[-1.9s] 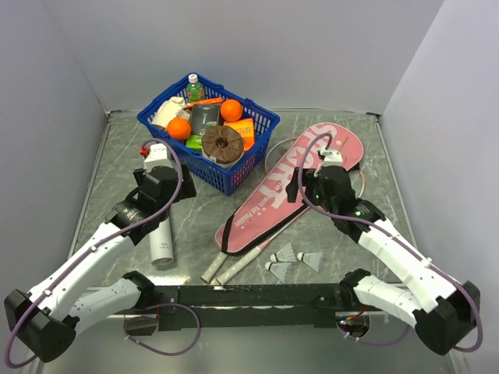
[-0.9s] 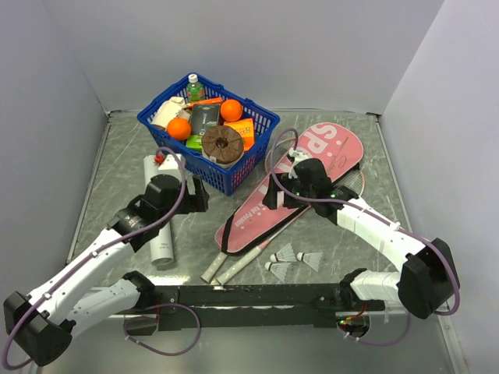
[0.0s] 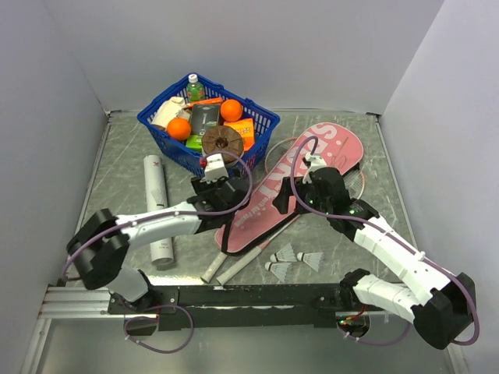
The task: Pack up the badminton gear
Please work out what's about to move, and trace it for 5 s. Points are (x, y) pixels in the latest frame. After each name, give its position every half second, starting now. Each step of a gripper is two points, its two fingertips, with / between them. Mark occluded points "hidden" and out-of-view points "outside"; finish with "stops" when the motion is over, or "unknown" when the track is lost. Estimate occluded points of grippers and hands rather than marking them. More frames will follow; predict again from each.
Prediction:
blue shopping basket: (209, 132) (206, 128) (200, 123) (197, 122) (194, 120) (194, 120) (194, 120) (194, 120) (198, 124) (198, 126) (173, 125)
robot's left gripper: (208, 187)/(234, 179) (216, 179)/(239, 169) (195, 170)/(215, 156) (196, 170)/(219, 159) (217, 185)/(244, 184) (148, 111)/(180, 100) (141, 121)/(164, 109) (157, 131)/(176, 121) (163, 134)/(164, 132) (160, 141)/(162, 138) (157, 149)/(158, 145)
robot's right gripper: (274, 202)/(297, 199) (272, 207)/(293, 204) (268, 215)/(289, 210) (265, 218)/(286, 213) (268, 214)/(290, 209) (269, 210)/(291, 205) (263, 213)/(284, 207) (260, 215)/(280, 209) (258, 218)/(278, 212) (258, 219)/(277, 212) (260, 221)/(280, 214)

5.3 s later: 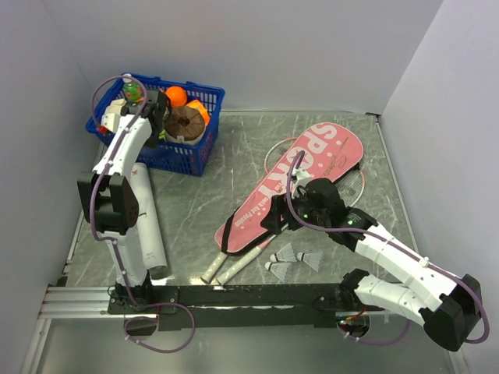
blue shopping basket: (158, 124) (131, 115) stops
white shuttlecock tube: (147, 218) (154, 215) (156, 215) (150, 218) (150, 218) (151, 218) (151, 218) (152, 219) (153, 219) (156, 219) (171, 214)
robot's left gripper: (145, 147)/(145, 143) (127, 137)/(127, 133) (124, 137)/(129, 118) (118, 122)/(132, 99) (119, 175)/(144, 159) (127, 195)/(154, 186) (134, 188)/(159, 184) (135, 191)/(160, 188) (139, 197)/(156, 194) (143, 194)/(162, 192) (167, 176)/(187, 179)
robot's right gripper: (261, 223)/(281, 216) (260, 226)/(279, 219) (258, 226)/(278, 218) (258, 227)/(277, 218) (259, 227)/(277, 219) (257, 233)/(275, 225) (252, 233)/(269, 225) (252, 235)/(269, 227) (250, 238)/(267, 230) (253, 240)/(270, 231) (265, 224)/(286, 213)

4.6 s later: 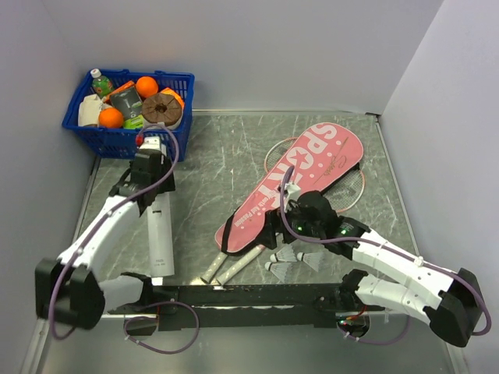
white shuttlecock tube: (159, 217) (175, 214) (203, 231) (205, 239) (207, 248) stops
robot's left gripper: (148, 184)/(168, 181) (186, 181)/(204, 190) (225, 206)/(237, 223) (229, 227)/(237, 246) (233, 228)/(240, 249) (233, 229)/(240, 250) (232, 228)/(239, 249) (234, 228)/(241, 250) (232, 228)/(239, 250) stops
robot's right gripper: (256, 239)/(274, 229) (271, 215)/(294, 204) (276, 216)/(295, 202) (274, 226)/(287, 208) (260, 223)/(267, 212) (257, 223)/(259, 218) (258, 222)/(258, 222) (270, 220)/(270, 220) (297, 195)/(297, 195) (327, 223)/(327, 223) (323, 214)/(336, 221)

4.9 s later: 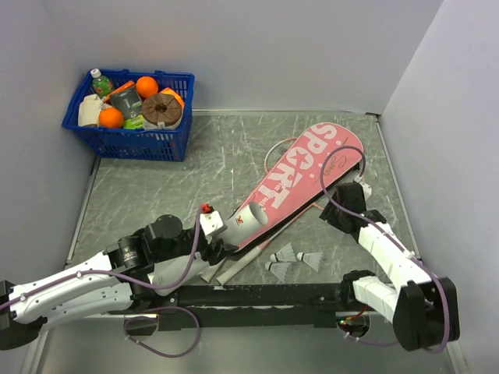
white shuttlecock tube: (208, 249) (209, 250) (209, 250) (209, 250) (209, 250) (210, 254) (212, 259) stops
white shuttlecock: (311, 259) (311, 259) (311, 259) (312, 259) (314, 255) (320, 230) (310, 219) (289, 227) (280, 229) hidden hidden
robot's left gripper: (229, 226)/(238, 247) (230, 228)/(239, 248) (230, 229)/(239, 249) (230, 229)/(239, 249) (230, 229)/(239, 249) (233, 233)/(241, 254) (239, 243)/(243, 265) (240, 245)/(243, 267) (239, 243)/(243, 266) (235, 243)/(239, 265) (234, 242)/(238, 265)
robot's right gripper: (324, 215)/(336, 222) (313, 227)/(327, 236) (315, 247)/(330, 256) (308, 252)/(321, 262) (310, 250)/(310, 250) (327, 217)/(327, 217) (309, 213)/(309, 213) (288, 220)/(288, 220) (266, 231)/(266, 231) (246, 246)/(246, 246) (253, 241)/(260, 236)

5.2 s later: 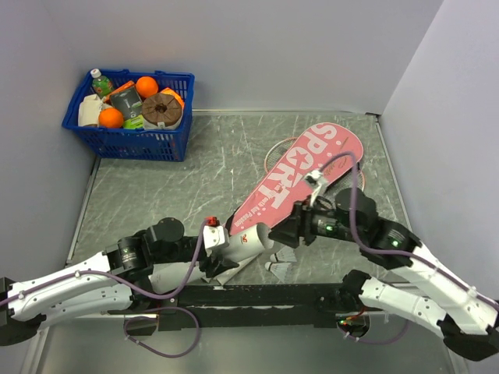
white shuttlecock: (284, 255) (284, 255) (284, 255) (284, 255) (289, 251) (303, 227) (300, 225) (289, 229) (272, 233) hidden hidden
robot's right gripper: (268, 234)/(278, 229) (292, 247)/(307, 247) (291, 245)/(302, 246) (284, 249)/(292, 249) (288, 248)/(288, 248) (306, 218)/(306, 218) (306, 222)/(306, 222) (293, 223)/(293, 223) (271, 232)/(271, 232) (251, 242)/(251, 242) (257, 240)/(263, 236)

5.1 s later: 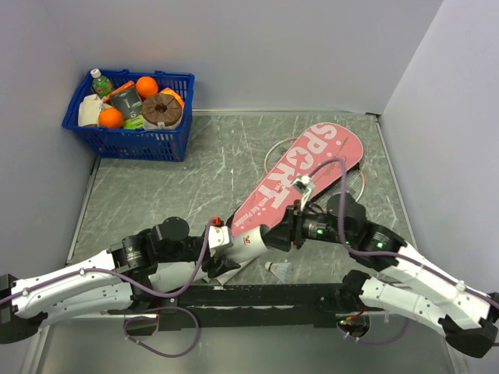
white shuttlecock: (278, 270) (278, 270) (278, 270) (278, 270) (278, 268) (283, 259) (295, 239) (302, 224) (287, 234) (269, 239) hidden
robot's right gripper: (259, 239)/(265, 234) (293, 238)/(306, 236) (292, 266)/(306, 269) (280, 263)/(290, 269) (279, 263)/(285, 267) (283, 259)/(283, 259) (304, 224)/(304, 224) (305, 225)/(305, 225) (288, 237)/(288, 237) (264, 241)/(264, 241) (249, 248)/(250, 247)

